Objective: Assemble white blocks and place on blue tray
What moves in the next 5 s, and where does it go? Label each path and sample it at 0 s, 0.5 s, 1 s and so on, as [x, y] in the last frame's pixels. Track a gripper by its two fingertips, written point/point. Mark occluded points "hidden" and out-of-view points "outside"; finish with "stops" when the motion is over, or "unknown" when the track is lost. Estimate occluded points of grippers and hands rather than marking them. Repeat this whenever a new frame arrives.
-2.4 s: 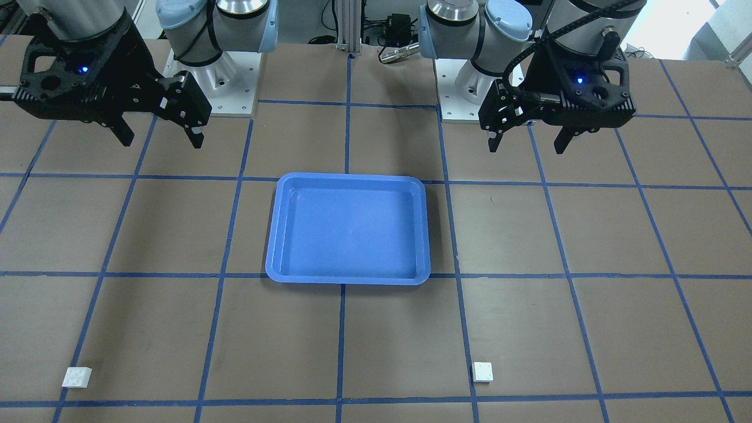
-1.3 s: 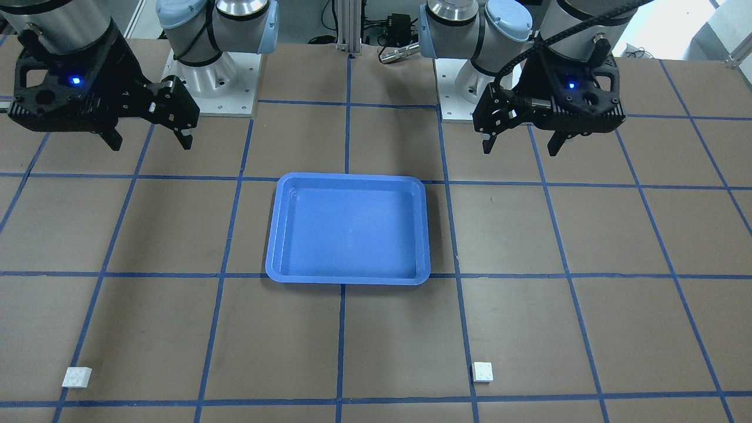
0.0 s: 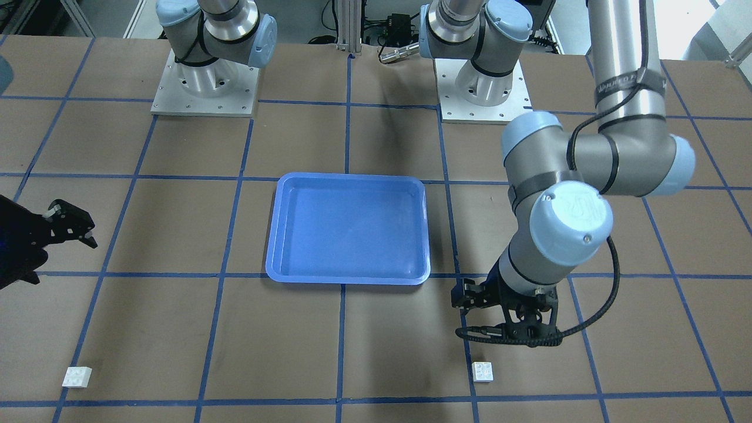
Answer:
robot's left gripper: [515, 311]/[465, 309] [510, 358]/[463, 357] [518, 372]/[472, 371] [517, 373]/[472, 373] [514, 376]/[472, 376] [495, 377]/[478, 377] [488, 367]/[471, 367] [445, 308]/[427, 307] [399, 250]/[382, 250] [376, 235]/[359, 236] [370, 234]/[355, 234]
robot's right gripper: [93, 246]/[40, 279] [60, 295]/[10, 333] [32, 354]/outside [47, 369]/[15, 422] [64, 357]/[46, 411] [76, 356]/[58, 409] [79, 359]/[59, 412] [82, 359]/[63, 411] [82, 361]/[66, 406] [81, 369]/[73, 392] [78, 367]/[70, 388]

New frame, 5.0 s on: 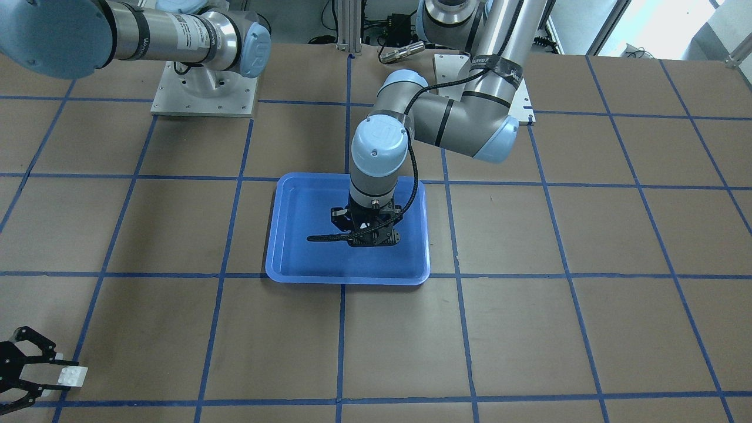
white block: [73, 376] [131, 333] [189, 291] [237, 260] [273, 243] [308, 227] [326, 221] [332, 224] [338, 226] [343, 227] [347, 227]
robot's left gripper: [370, 234]/[355, 234] [370, 231]/[355, 232] [373, 229]/[348, 231] [388, 233]/[352, 234] [406, 232]/[373, 231] [392, 232]/[387, 231] [386, 233]/[386, 233] [380, 231]/[379, 231] stops
robot's right gripper: [78, 367]/[70, 388] [114, 336]/[110, 356] [183, 284]/[184, 302] [246, 244]/[248, 261] [291, 229]/[292, 245] [319, 218]/[320, 233] [327, 214]/[326, 228] [335, 215]/[335, 228] [340, 220]/[339, 234] [343, 224]/[342, 237] [347, 223]/[347, 236]

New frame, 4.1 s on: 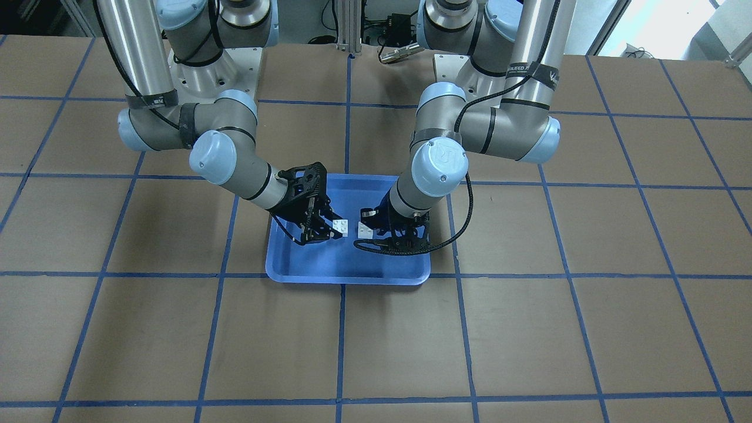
robot's right gripper: [341, 222]/[341, 235] [344, 224]/[344, 237] [348, 222]/[348, 236] [352, 221]/[352, 234] [352, 220]/[352, 234] [352, 222]/[352, 235] [349, 213]/[347, 243] [338, 209]/[332, 244] [317, 186]/[307, 223] [284, 153]/[267, 196] [241, 115]/[209, 161]

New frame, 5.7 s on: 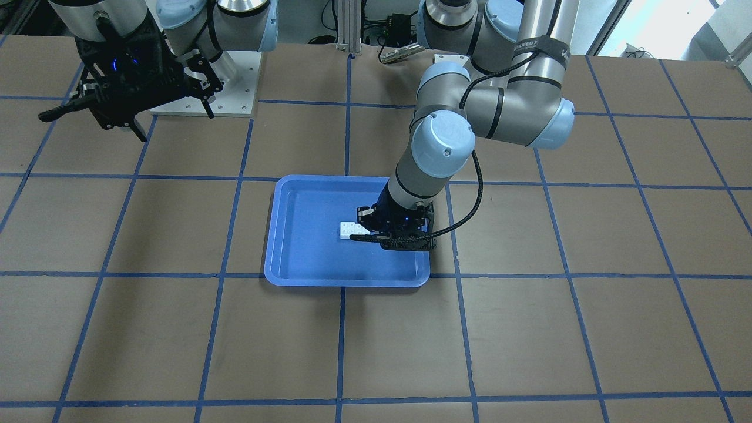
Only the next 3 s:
robot's left gripper: [379, 236]/[378, 236] [435, 223]/[435, 223] [516, 182]/[515, 182] [543, 162]/[542, 162] [511, 150]/[497, 149] [543, 161]/[484, 159] [551, 170]/[489, 168]
robot's right gripper: [209, 116]/[148, 137] [192, 147]/[123, 151] [193, 175]/[126, 174] [210, 168]/[147, 169] [218, 140]/[159, 141] stops

